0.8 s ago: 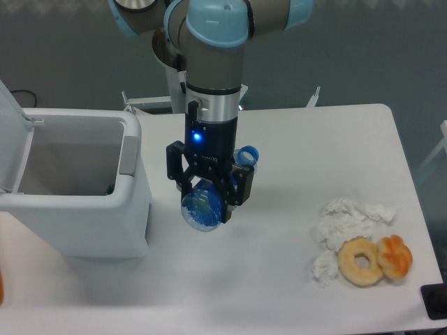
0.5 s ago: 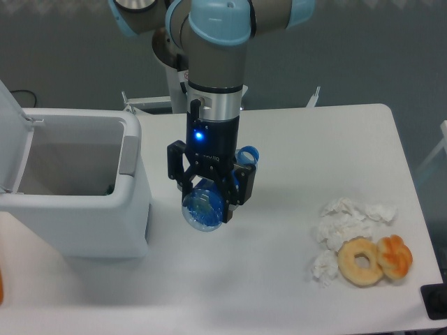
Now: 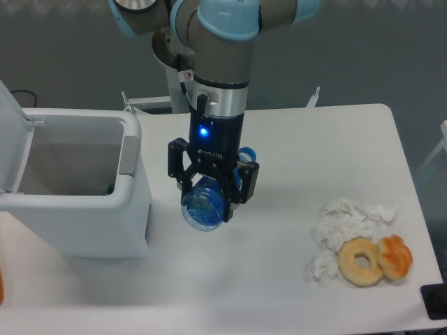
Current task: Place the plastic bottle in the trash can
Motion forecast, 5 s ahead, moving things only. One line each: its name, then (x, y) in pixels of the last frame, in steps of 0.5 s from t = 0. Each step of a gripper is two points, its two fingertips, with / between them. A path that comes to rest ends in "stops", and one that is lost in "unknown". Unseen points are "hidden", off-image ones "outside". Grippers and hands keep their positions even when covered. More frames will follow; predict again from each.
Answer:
blue plastic bottle: (217, 189) (218, 186) (210, 179) (200, 169) (180, 156) (138, 145) (91, 142) (66, 148) (54, 157) (49, 161) (47, 163)
gripper: (227, 219)/(190, 205) (230, 213)/(189, 199) (226, 204)/(180, 191) (219, 194)/(170, 179) (198, 184)/(148, 163) (150, 174)/(101, 146) (92, 175)/(44, 142) (75, 180)/(29, 145) (64, 190)/(21, 155) (50, 194)/(9, 159) (53, 197)/(14, 162)

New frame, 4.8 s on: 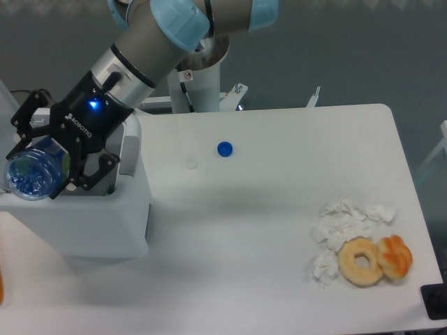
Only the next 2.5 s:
blue plastic bottle: (47, 163) (49, 164) (50, 165) (59, 168) (68, 171) (75, 173)
gripper: (52, 195)/(12, 160) (54, 198)/(16, 163) (55, 197)/(19, 163) (57, 197)/(19, 162) (60, 196)/(20, 159) (113, 202)/(67, 162)

